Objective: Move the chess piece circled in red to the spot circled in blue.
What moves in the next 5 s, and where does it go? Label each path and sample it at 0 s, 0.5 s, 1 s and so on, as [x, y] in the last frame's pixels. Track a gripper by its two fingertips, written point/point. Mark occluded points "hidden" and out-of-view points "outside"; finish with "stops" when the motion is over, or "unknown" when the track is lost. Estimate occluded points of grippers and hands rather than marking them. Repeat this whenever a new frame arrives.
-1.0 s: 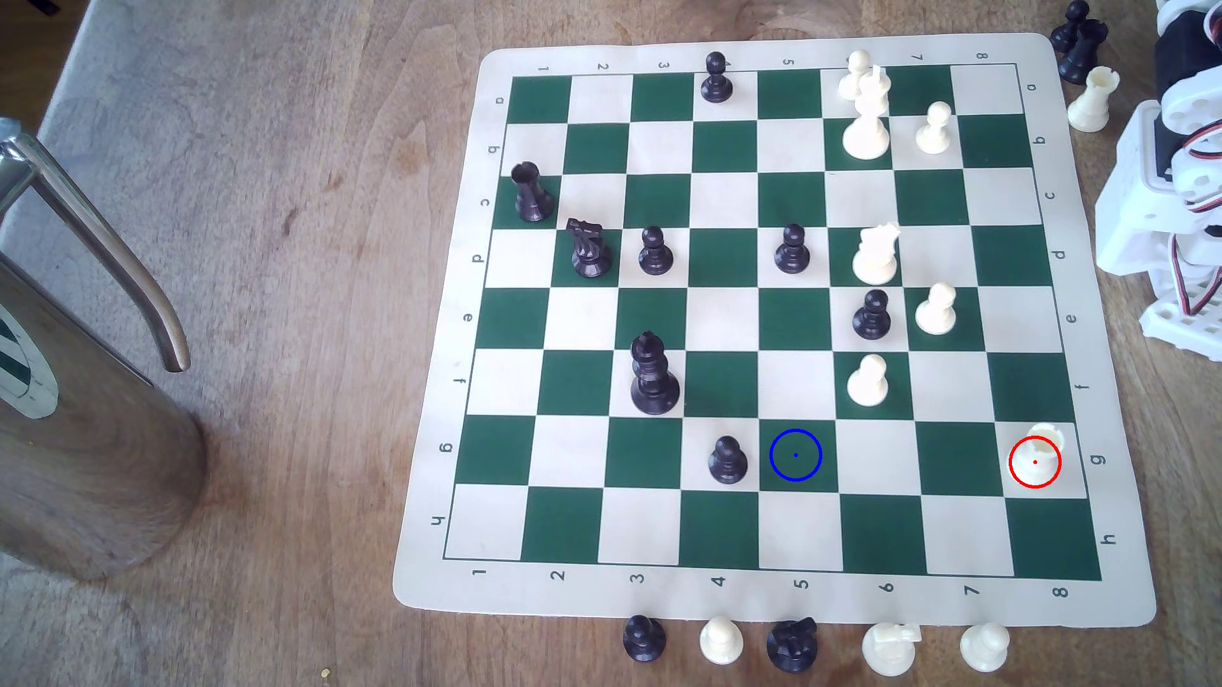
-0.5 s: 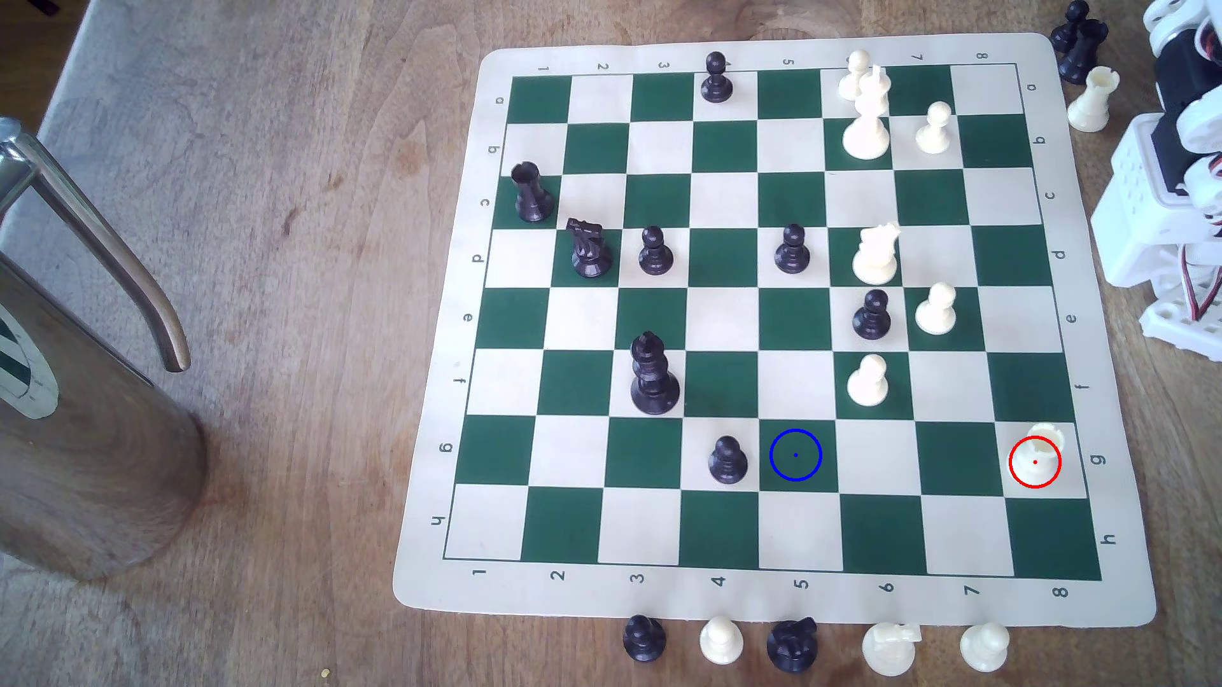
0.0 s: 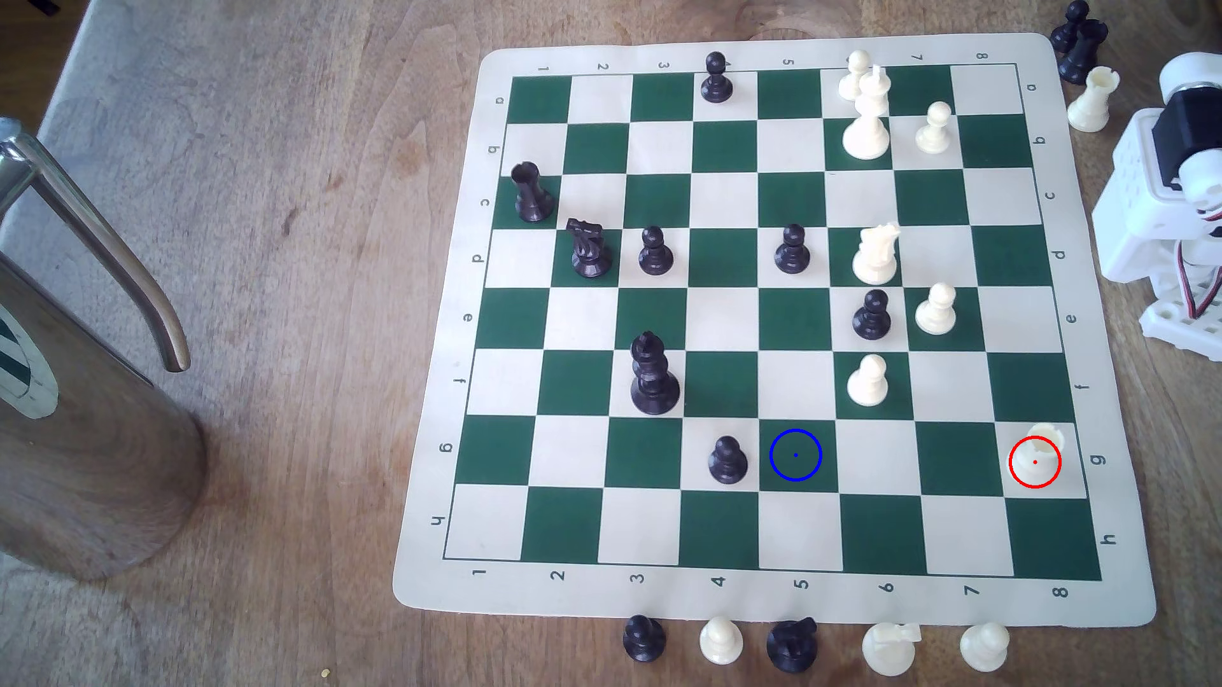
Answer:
white rook: [1039, 454] [1039, 454] [1039, 454] [1039, 454] [1039, 454] [1039, 454] [1039, 454] [1039, 454] [1016, 418] [874, 431] [798, 446]
gripper: outside [990, 60]/[986, 50] [1084, 265]/[1081, 253] [1076, 372]/[1060, 305] [1047, 427]/[1037, 383] [1046, 444]/[1036, 404] [1041, 466]/[1029, 423] [1048, 469]/[1042, 450] [1042, 423]/[1036, 404] [916, 462]/[912, 442] [806, 461]/[806, 442]

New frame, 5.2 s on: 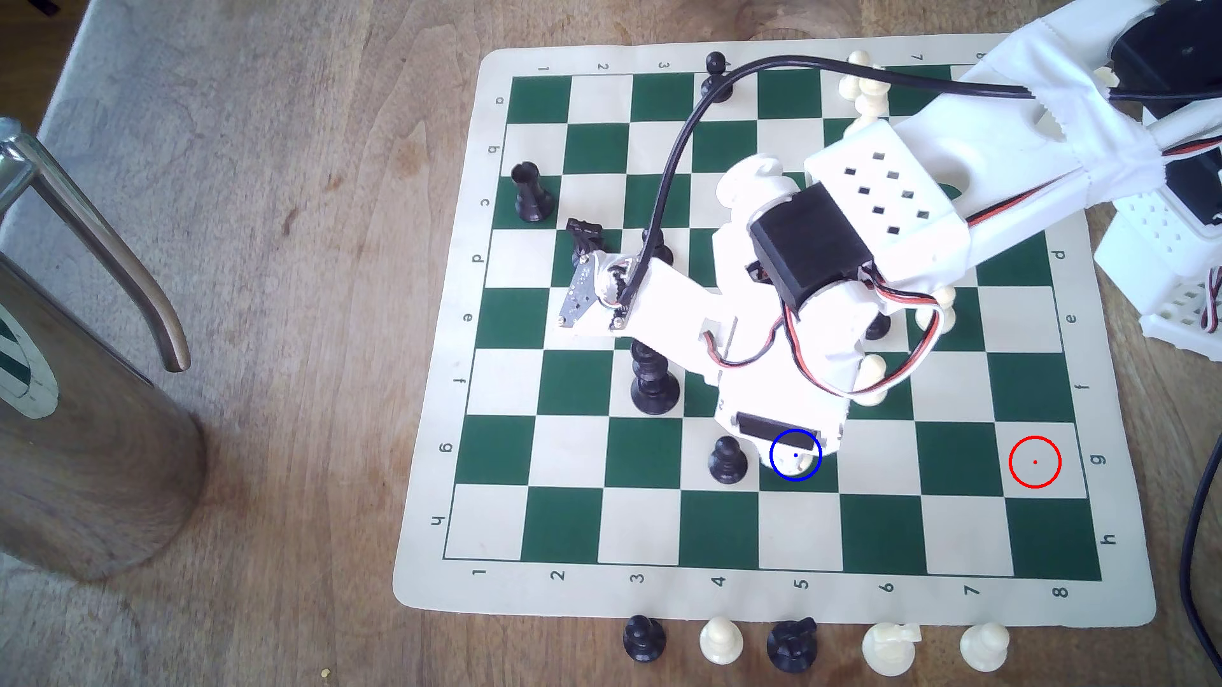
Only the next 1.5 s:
gripper: [795, 453]/[796, 434] [785, 450]/[787, 431] [792, 445]/[793, 427] [809, 441]/[813, 381]

